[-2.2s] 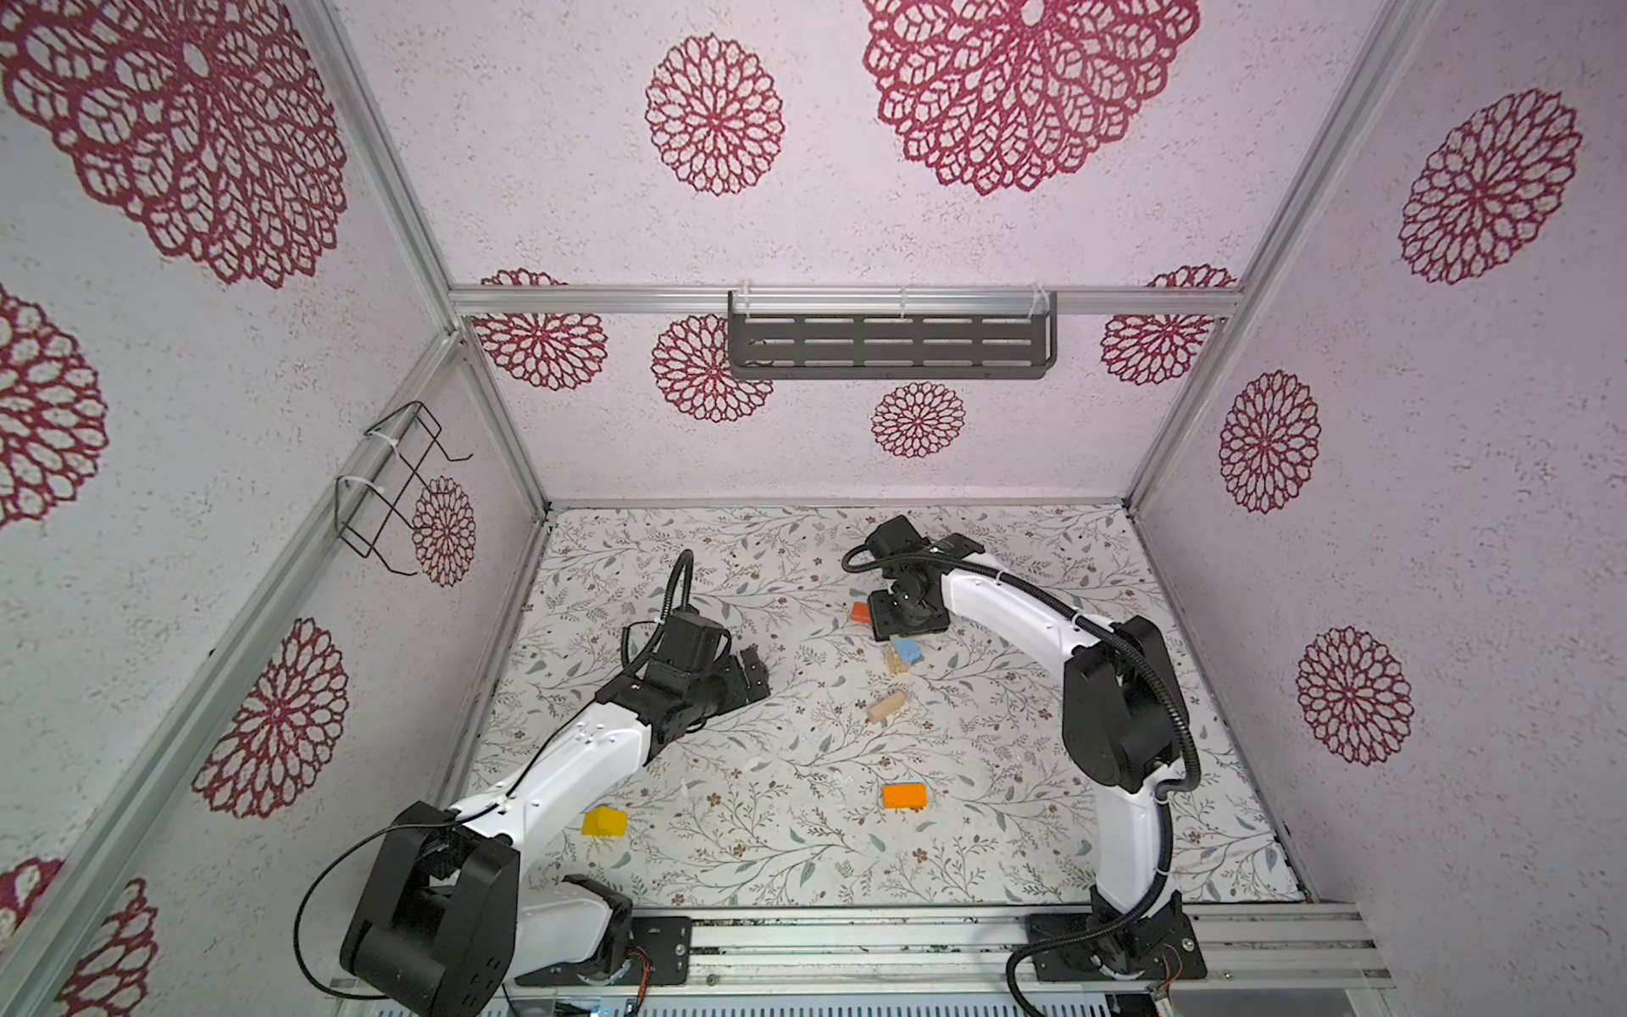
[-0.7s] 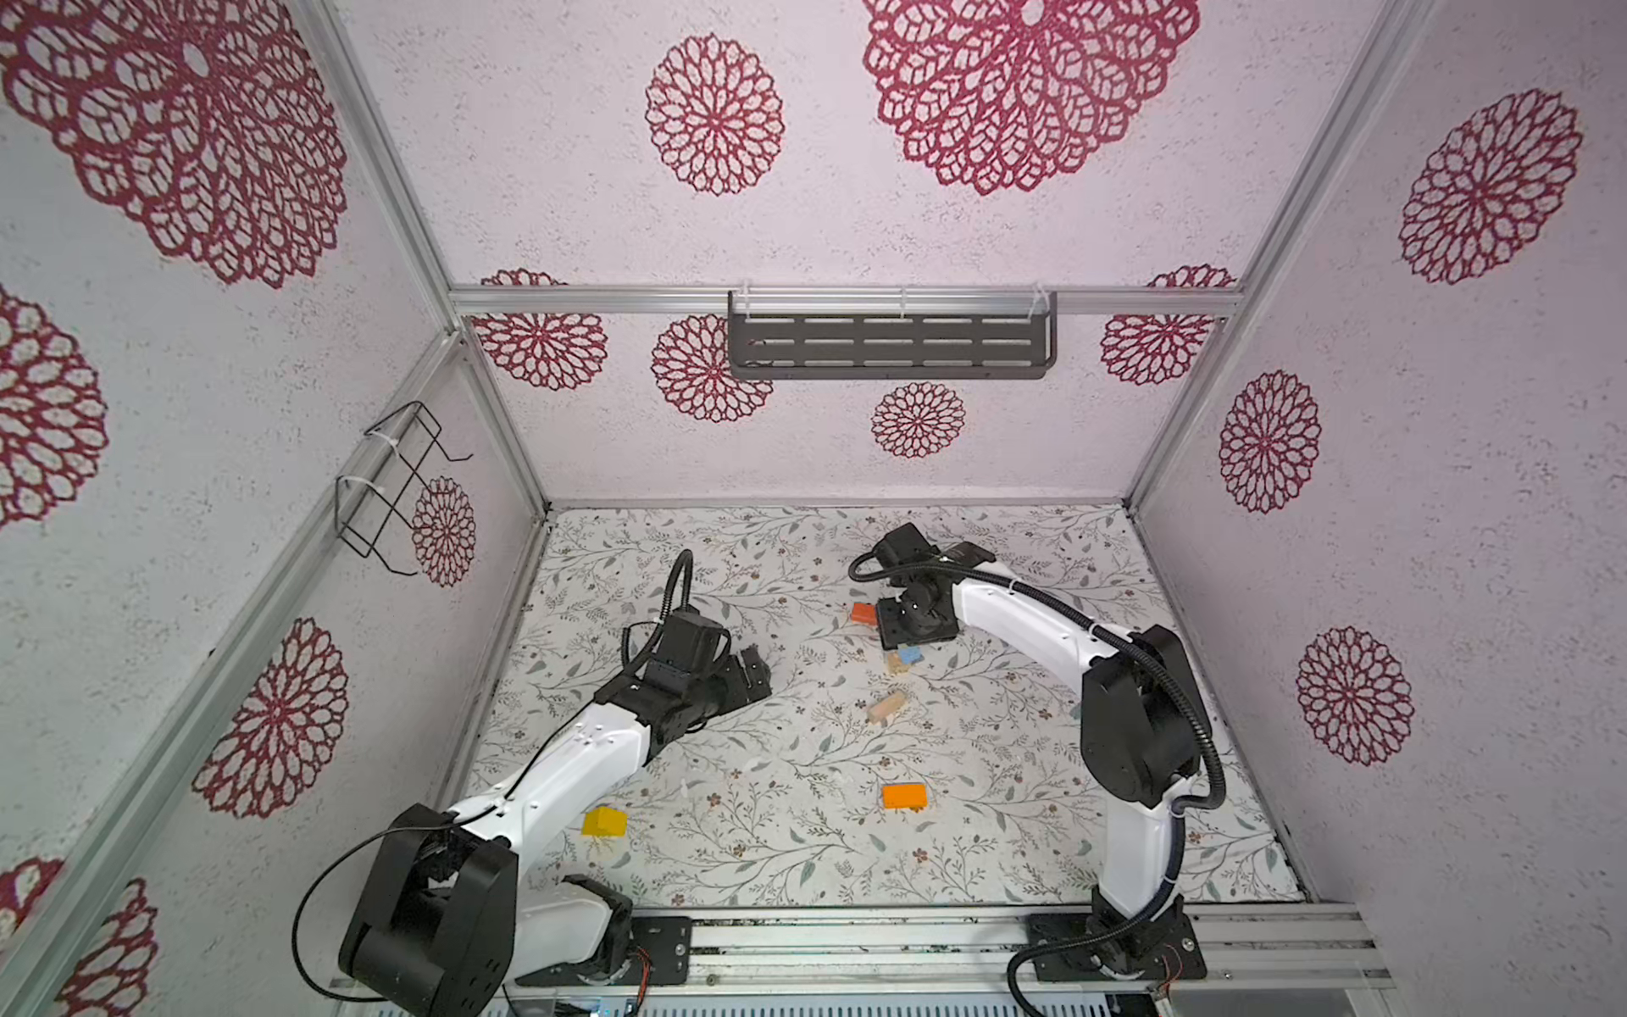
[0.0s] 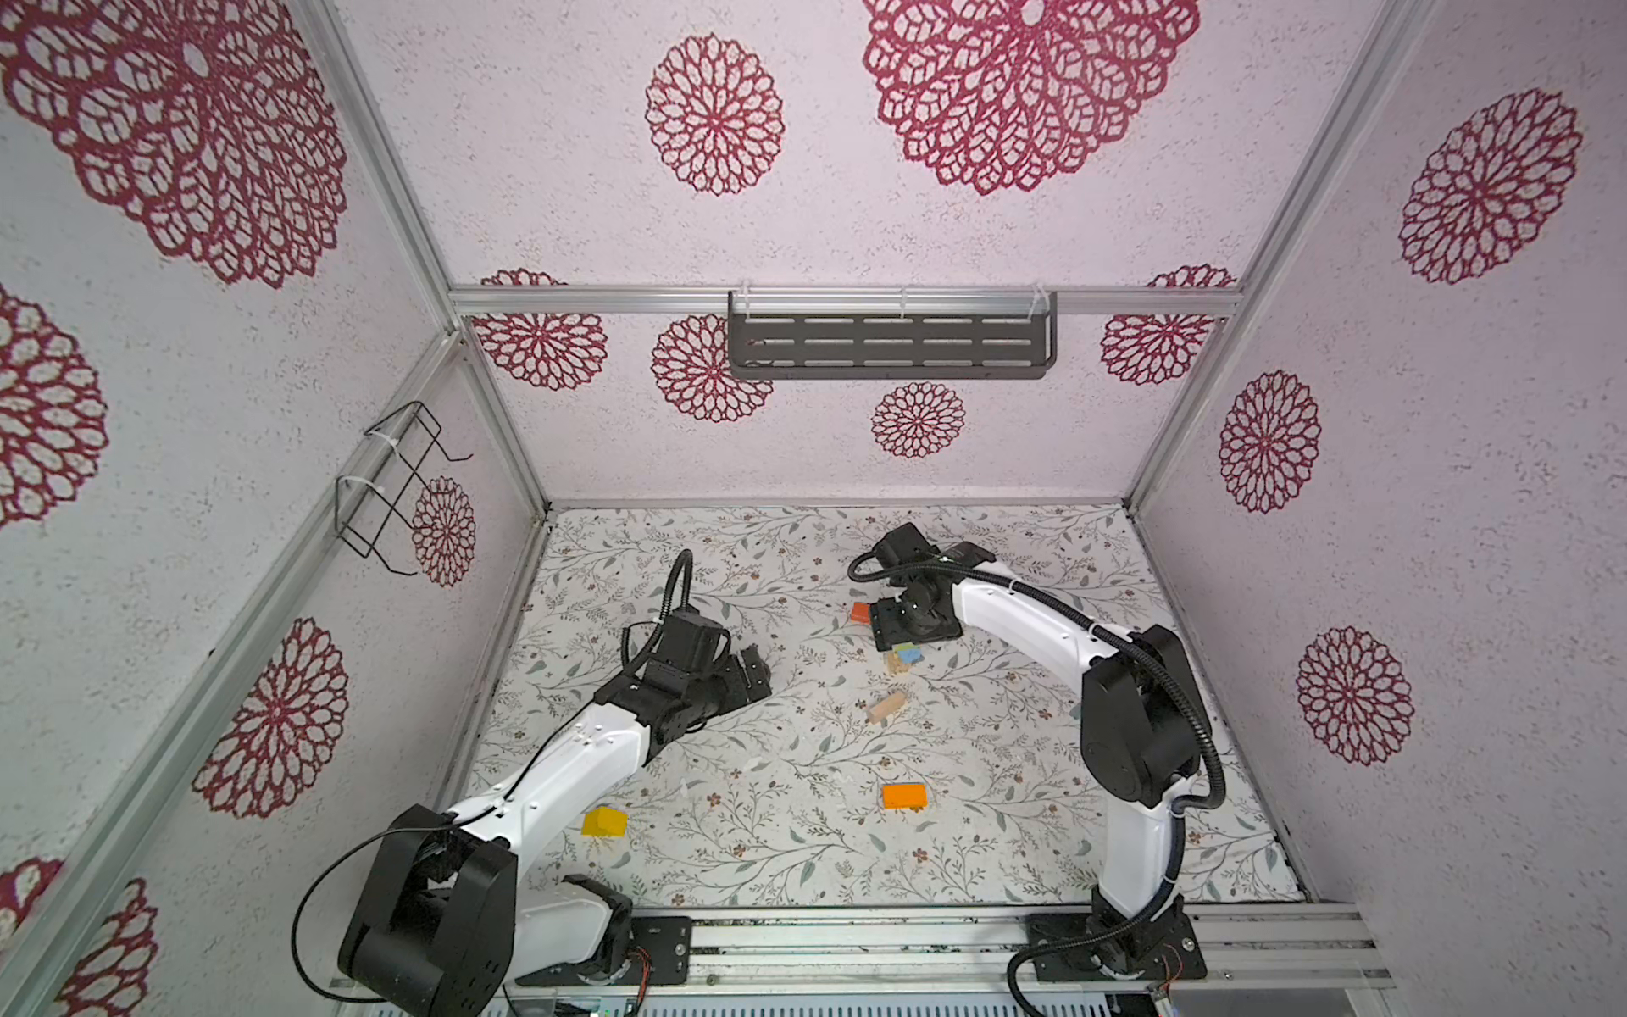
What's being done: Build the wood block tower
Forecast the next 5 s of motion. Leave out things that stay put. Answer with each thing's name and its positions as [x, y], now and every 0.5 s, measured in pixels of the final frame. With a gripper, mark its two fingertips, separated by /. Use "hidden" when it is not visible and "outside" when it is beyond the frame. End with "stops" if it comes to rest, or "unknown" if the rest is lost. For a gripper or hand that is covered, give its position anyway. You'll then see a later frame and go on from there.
robot's right gripper: [882, 637]/[929, 630] [883, 656]/[932, 642] [870, 717]/[922, 695] [857, 718]/[903, 696] [861, 714]/[896, 697] [902, 721]/[939, 709] [953, 694]/[991, 696] [938, 672]/[973, 676] [936, 692]/[984, 696] [928, 685]/[976, 679] [932, 709]/[978, 697]

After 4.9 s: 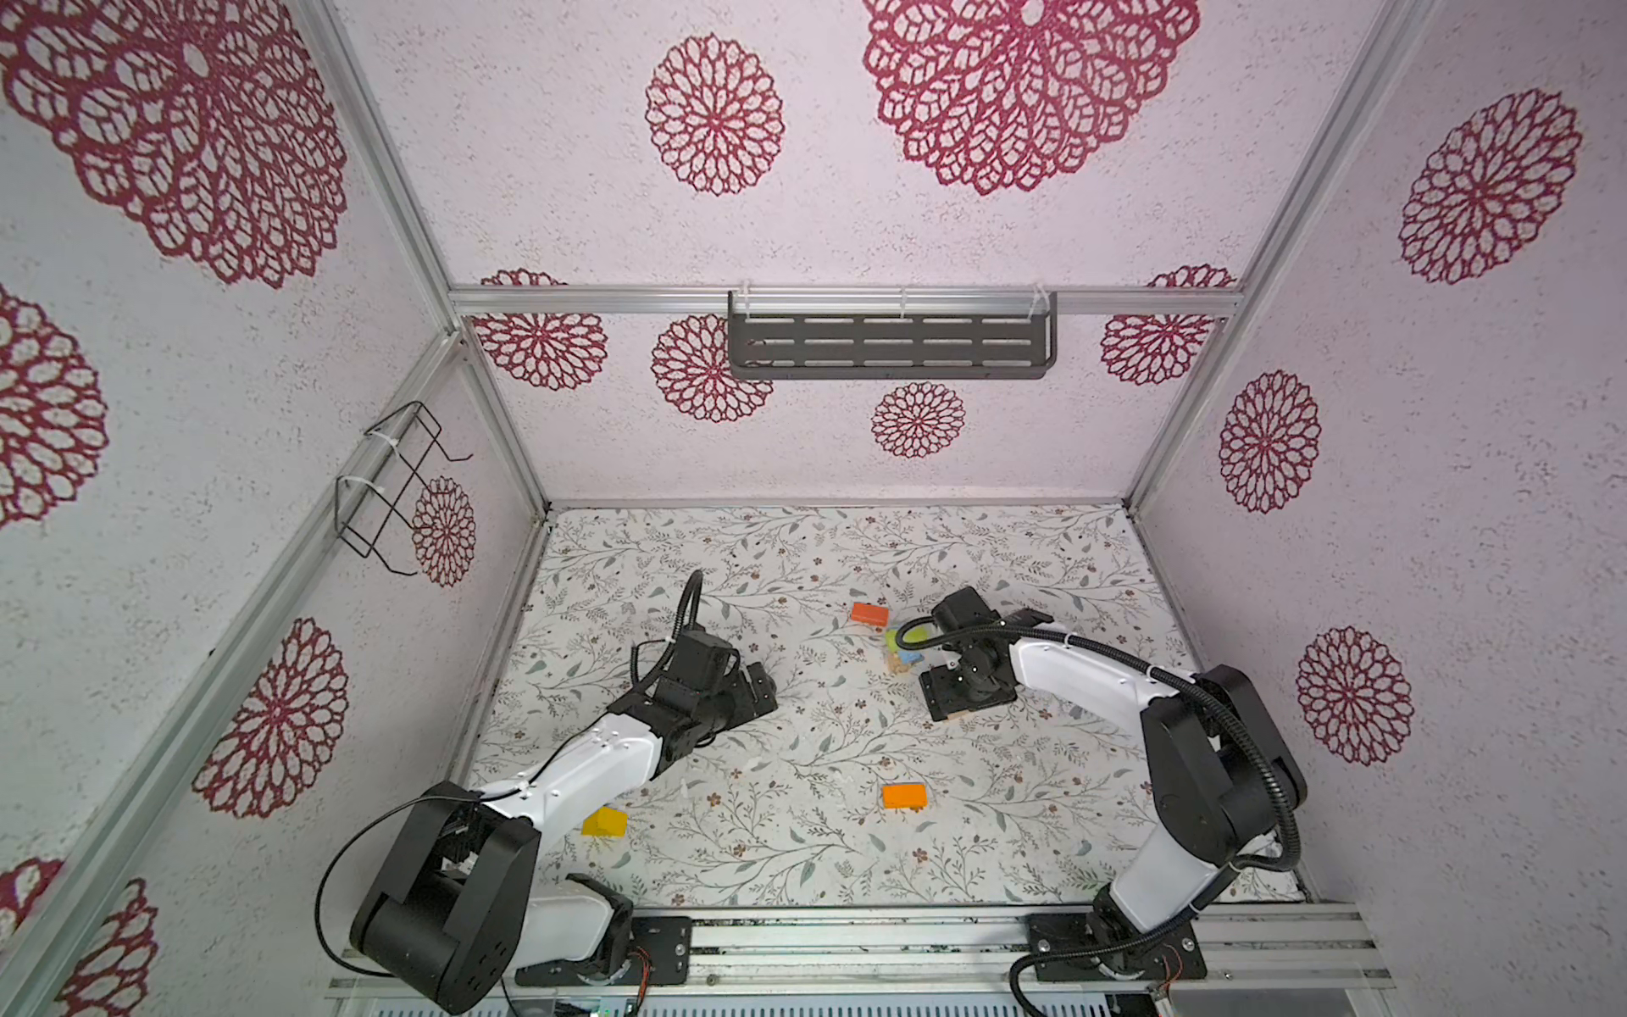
robot's left gripper: [720, 710]/[774, 686] [725, 711]/[779, 688] [727, 709]/[781, 687] [724, 689]/[780, 669] [716, 691]/[774, 672] [716, 694]/[774, 676] [718, 693]/[775, 675] [718, 693]/[775, 675] [718, 693]/[775, 675] [721, 690]/[780, 671] [775, 632]/[826, 616]
robot's right gripper: [931, 708]/[977, 697] [938, 711]/[979, 700] [940, 709]/[975, 699] [933, 662]/[969, 653] [900, 632]/[936, 622] [888, 633]/[923, 622] [888, 635]/[922, 624] [885, 633]/[920, 623] [885, 634]/[925, 622] [887, 632]/[932, 619] [958, 605]/[1010, 605]

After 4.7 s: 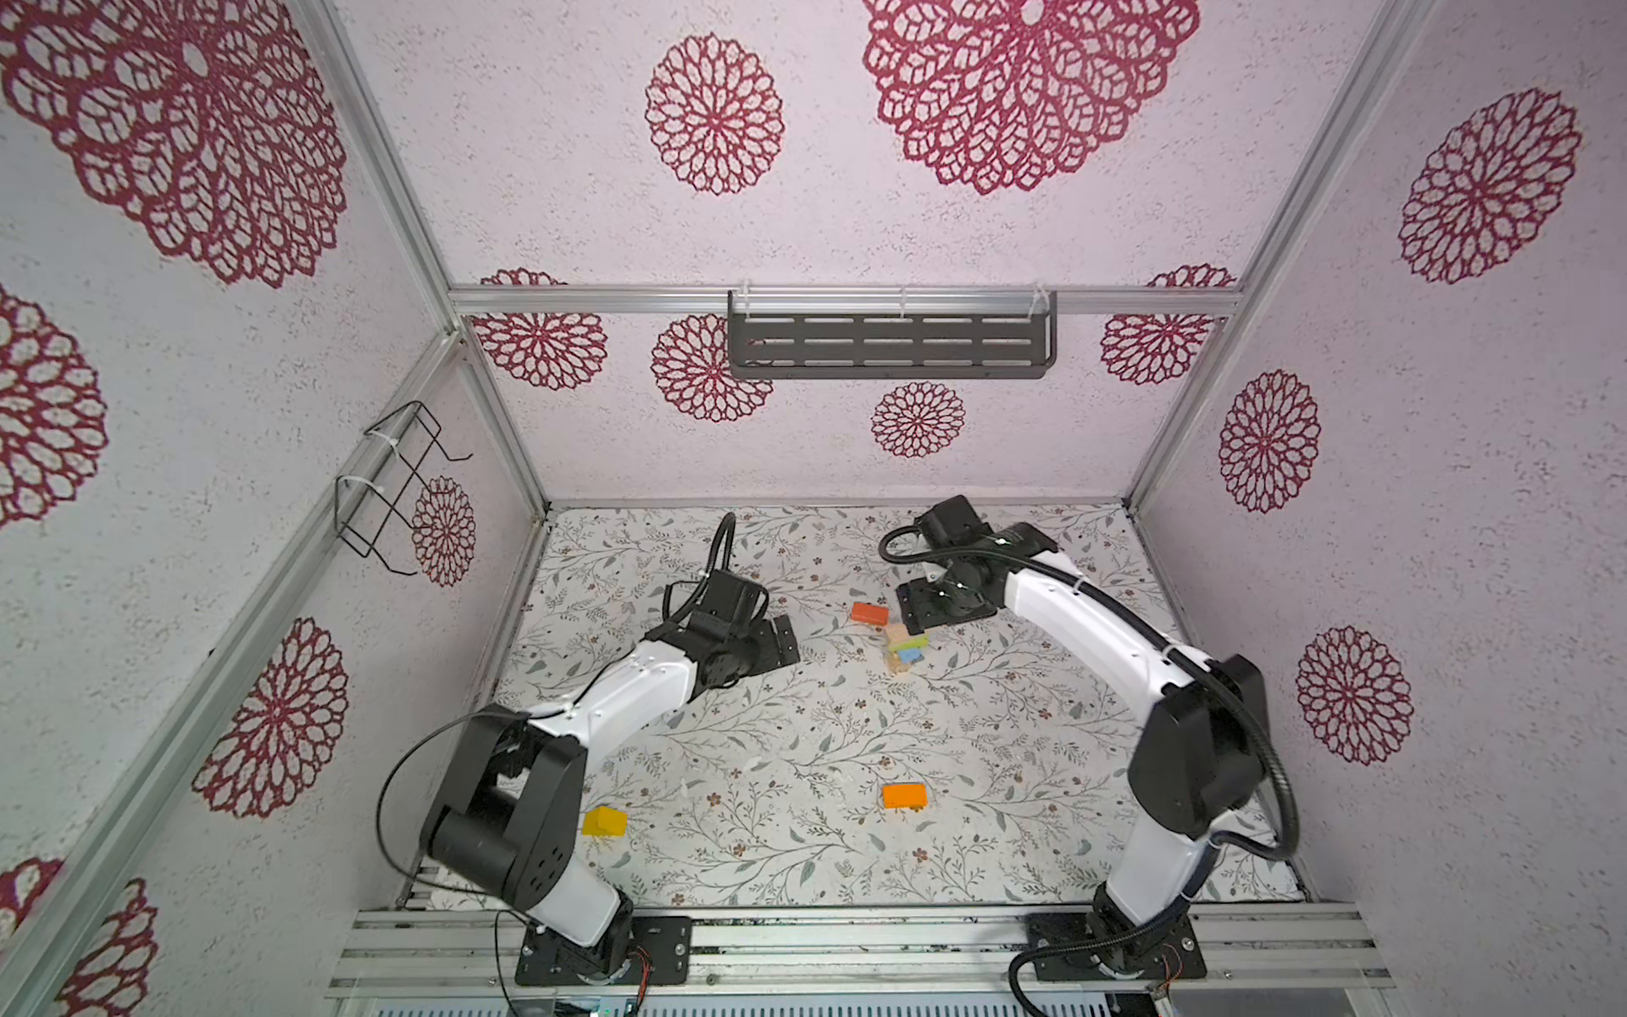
robot's left gripper: [740, 661]/[796, 643] [782, 622]/[831, 607] [743, 639]/[796, 618] [703, 667]/[760, 645] [693, 673]/[750, 650] stops
robot's right gripper: [907, 618]/[954, 608] [969, 602]/[1012, 609] [904, 564]/[951, 571] [855, 586]/[905, 588] [851, 600]/[896, 603] [844, 601]/[886, 604] stops

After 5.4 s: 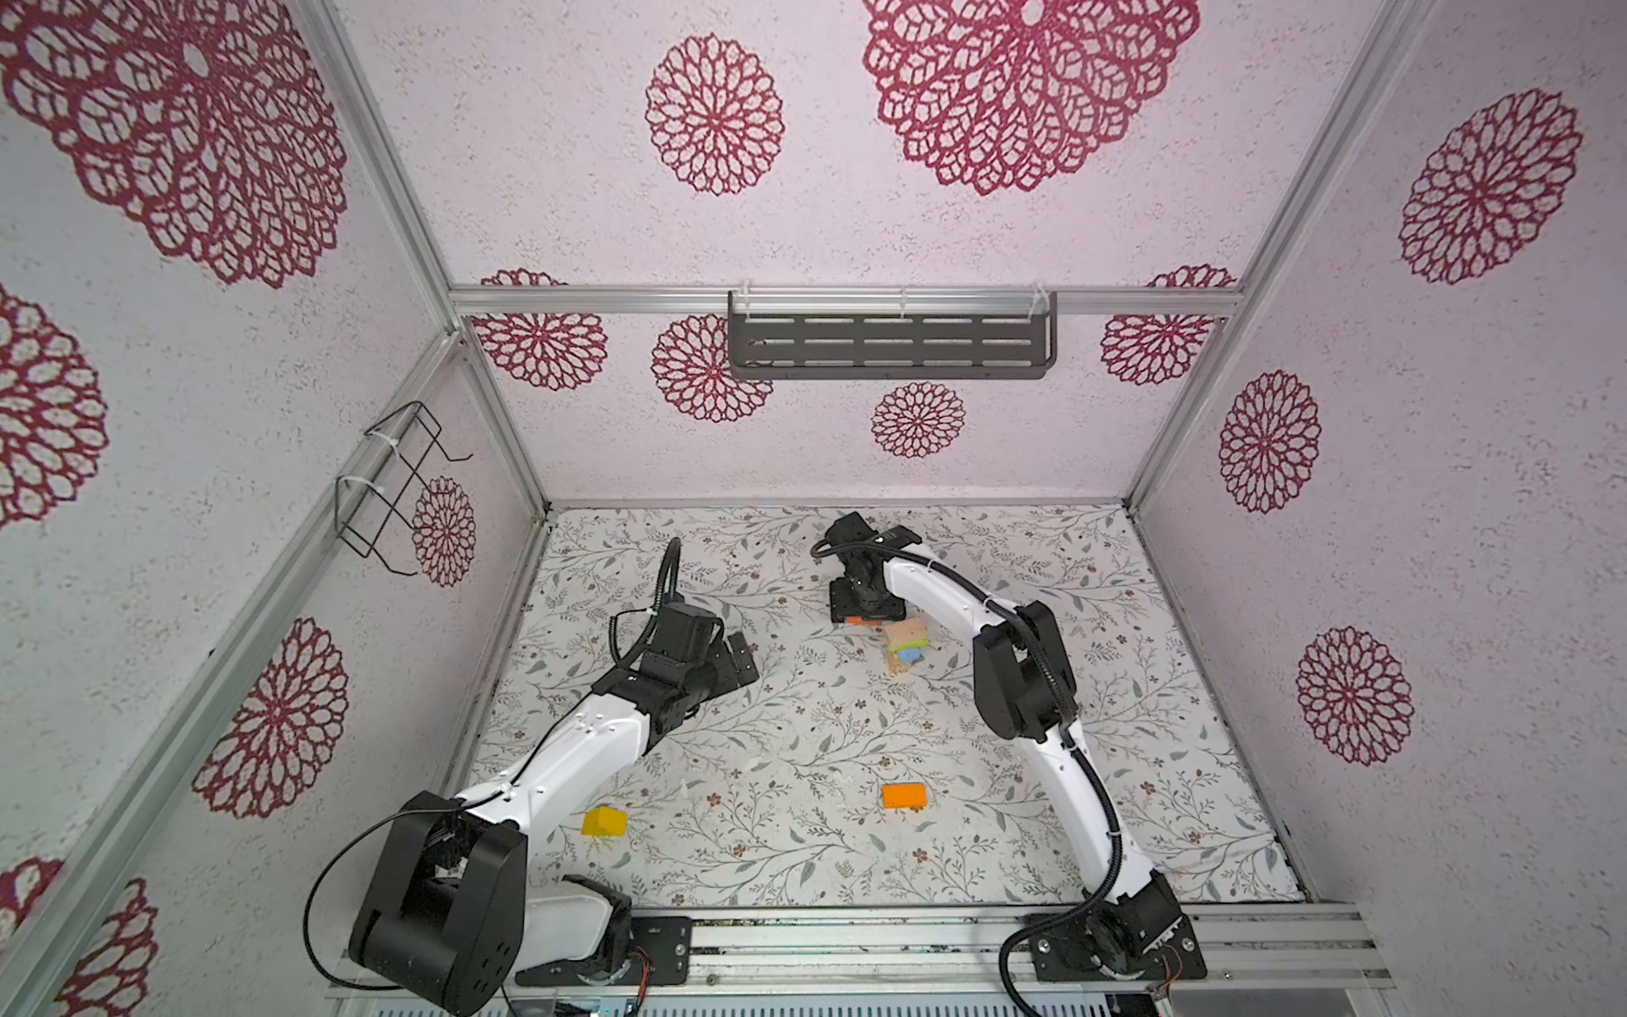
red block: [864, 615] [866, 613] [871, 607] hidden hidden [905, 620] stops
robot's left gripper: [691, 676]/[749, 653] [692, 677]/[749, 653] [694, 678]/[751, 655] [692, 677]/[749, 653] [706, 662]/[765, 641] [713, 670]/[773, 651] stops
robot's right gripper: [843, 614]/[884, 613] [848, 613]/[882, 612] [851, 611]/[885, 609] [858, 578]/[893, 575] [880, 583]/[918, 577] [884, 624]/[921, 617] [883, 623]/[920, 615] [884, 627]/[920, 619] [882, 627]/[923, 618] [884, 627]/[933, 616] [926, 659]/[994, 649]

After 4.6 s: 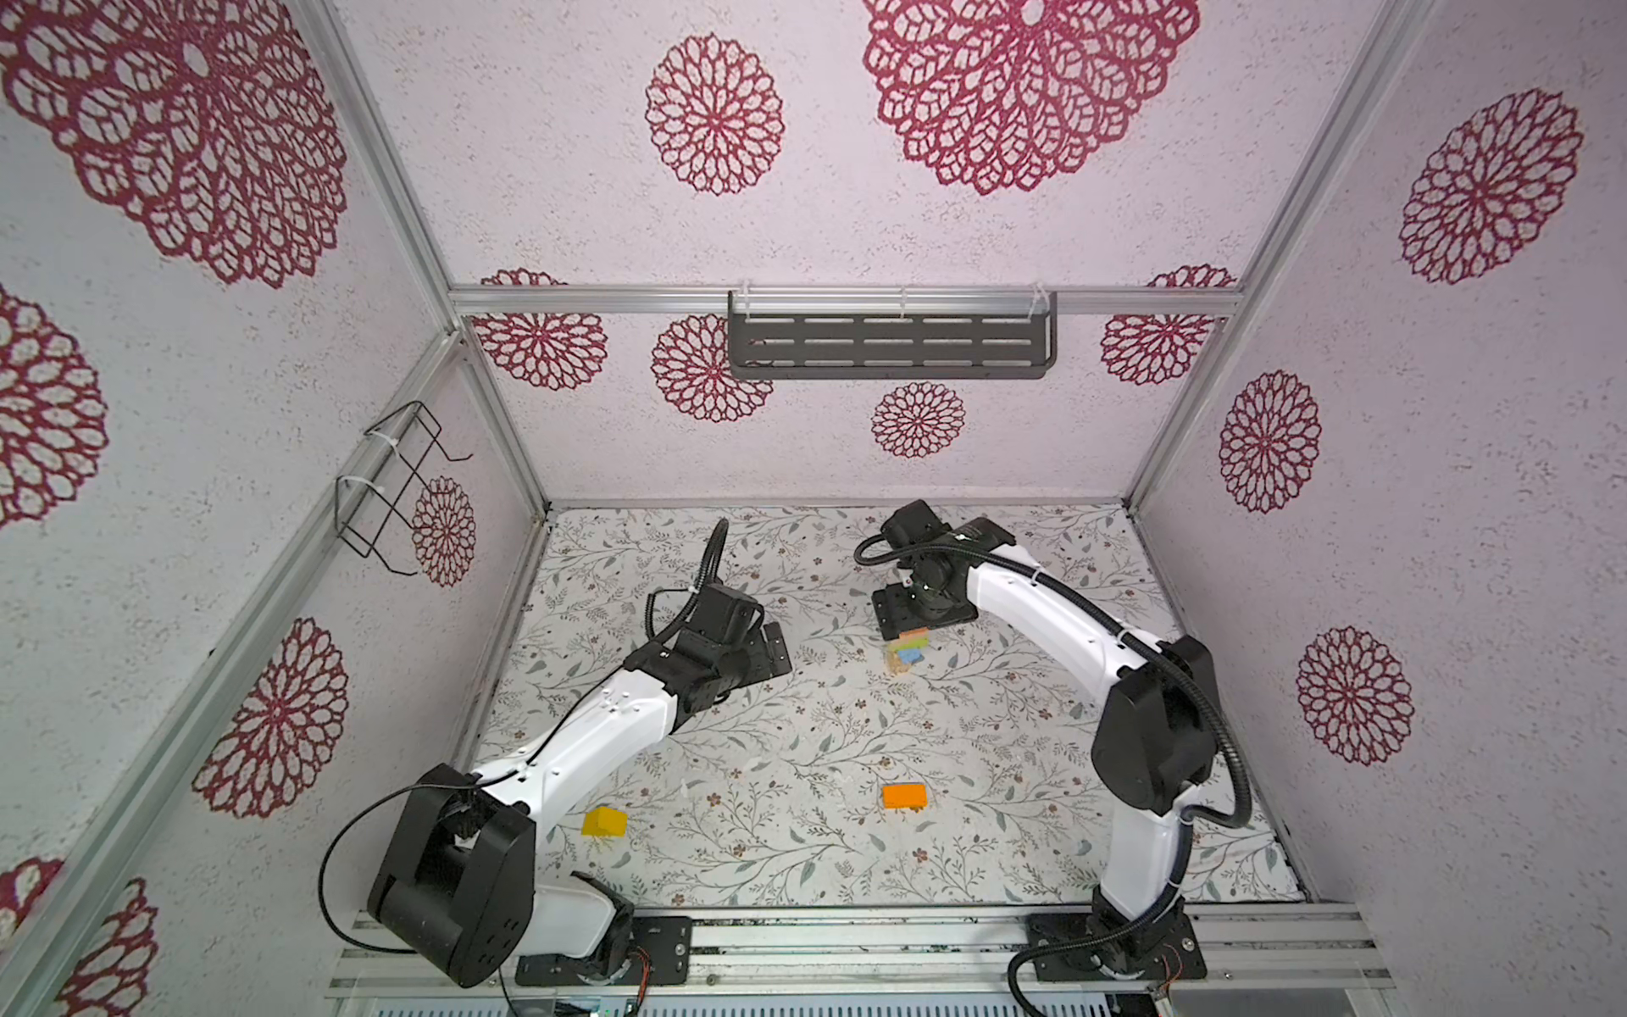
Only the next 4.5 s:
robot's left gripper: [724, 665]/[784, 646] [704, 686]/[766, 669] [693, 733]/[756, 716] [687, 747]/[750, 729] [687, 749]/[750, 729] [687, 749]/[750, 730] [687, 750]/[751, 731] [690, 716]/[755, 698] [697, 650]/[762, 632] [703, 644]/[766, 627]
robot's right gripper: [887, 627]/[941, 614] [933, 692]/[1002, 683] [885, 758]/[950, 752] [875, 772]/[926, 770] [880, 786]/[923, 784] [876, 793]/[923, 791] [886, 795]/[925, 794] [867, 726]/[907, 719] [892, 626]/[930, 615] [888, 614]/[923, 603]

